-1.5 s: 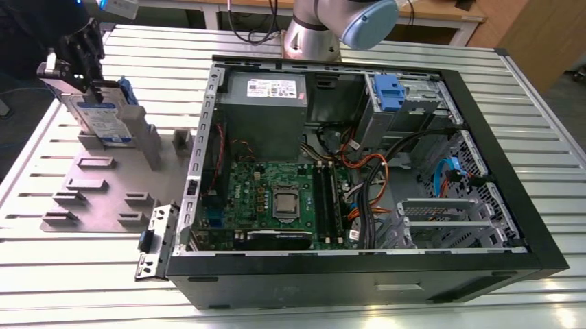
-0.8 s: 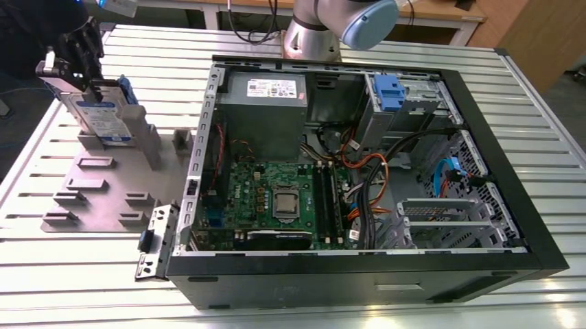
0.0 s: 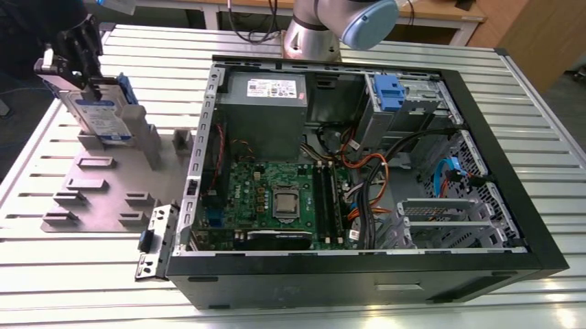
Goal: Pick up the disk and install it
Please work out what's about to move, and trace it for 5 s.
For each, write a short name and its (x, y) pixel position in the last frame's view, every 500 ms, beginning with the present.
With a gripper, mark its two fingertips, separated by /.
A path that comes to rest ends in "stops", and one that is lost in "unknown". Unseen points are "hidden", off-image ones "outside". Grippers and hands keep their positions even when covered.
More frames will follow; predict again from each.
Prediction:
hard disk in blue caddy: (102, 111) (100, 109) (99, 106) (97, 103) (96, 101) (96, 100) (95, 98) (93, 94) stops
gripper: (101, 94)/(96, 105) (99, 88)/(93, 99) (97, 86)/(91, 97) (97, 85)/(91, 96) (96, 83)/(90, 94) (96, 83)/(90, 94) (94, 80)/(88, 91) (92, 76)/(86, 87) stops

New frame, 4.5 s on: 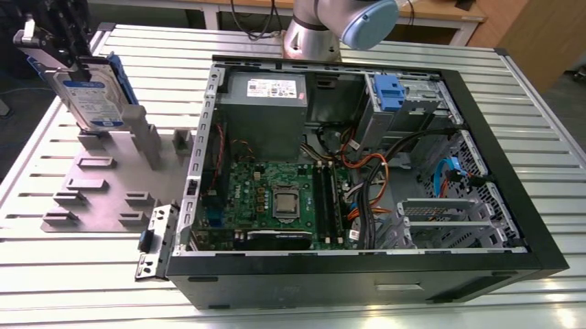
hard disk in blue caddy: (92, 93) (91, 91) (90, 90) (89, 88) (88, 86) (87, 84) (86, 82) (86, 82) (85, 80) stops
gripper: (91, 75)/(85, 86) (91, 74)/(85, 85) (89, 70)/(82, 81) (87, 67)/(81, 78) (87, 67)/(80, 78) (86, 65)/(79, 76) (85, 63)/(78, 74) (84, 62)/(78, 73) (83, 60)/(76, 71) stops

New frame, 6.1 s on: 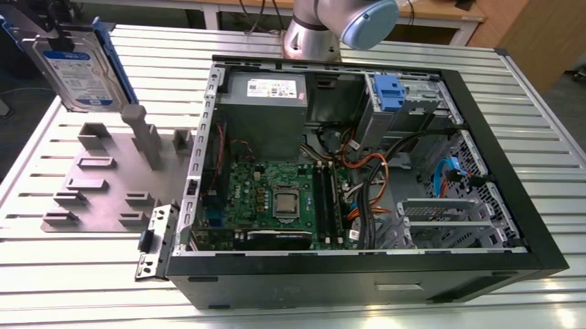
hard disk in blue caddy: (79, 68) (75, 60) (70, 52) (68, 47) (66, 44) (66, 43) (64, 42) (63, 39) stops
gripper: (75, 45)/(68, 57) (71, 37)/(63, 48) (66, 28)/(58, 39) (63, 22)/(54, 33) (61, 18)/(52, 29) (60, 18)/(52, 29) (59, 16)/(51, 26) (57, 12)/(48, 23) stops

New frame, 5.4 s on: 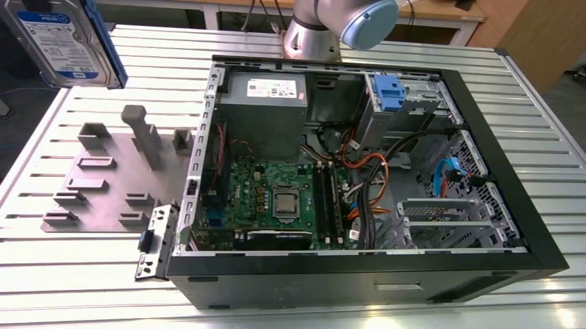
hard disk in blue caddy: (61, 34) (60, 31) (58, 29) (58, 28) (58, 28) (57, 28) (56, 26) (54, 21) (51, 17) (49, 13) (48, 10)
gripper: (55, 8)/(46, 19) (52, 3)/(43, 14) (51, 1)/(42, 12) (51, 0)/(42, 11) (51, 0)/(42, 11) (51, 0)/(41, 11) outside/(40, 9) outside/(37, 4) outside outside outside

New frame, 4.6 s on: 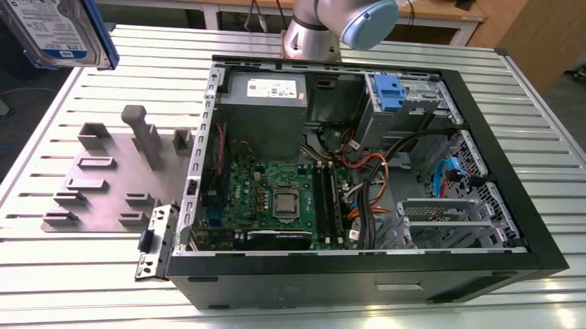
hard disk in blue caddy: (49, 12) (47, 10) (47, 8) (48, 8) (52, 8) (61, 8) (73, 8) (87, 8) (98, 9) (110, 9) (121, 9)

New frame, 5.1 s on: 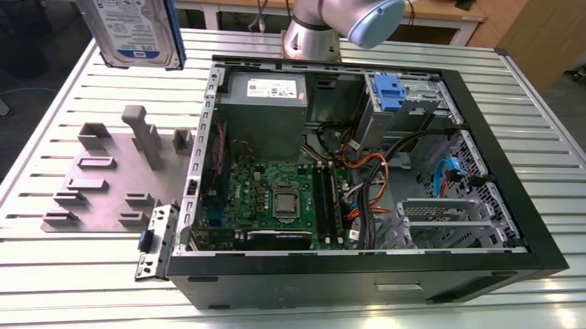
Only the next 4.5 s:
hard disk in blue caddy: (124, 9) (137, 10) (150, 10) (162, 11) (170, 11) (178, 11) (186, 12) (195, 12) stops

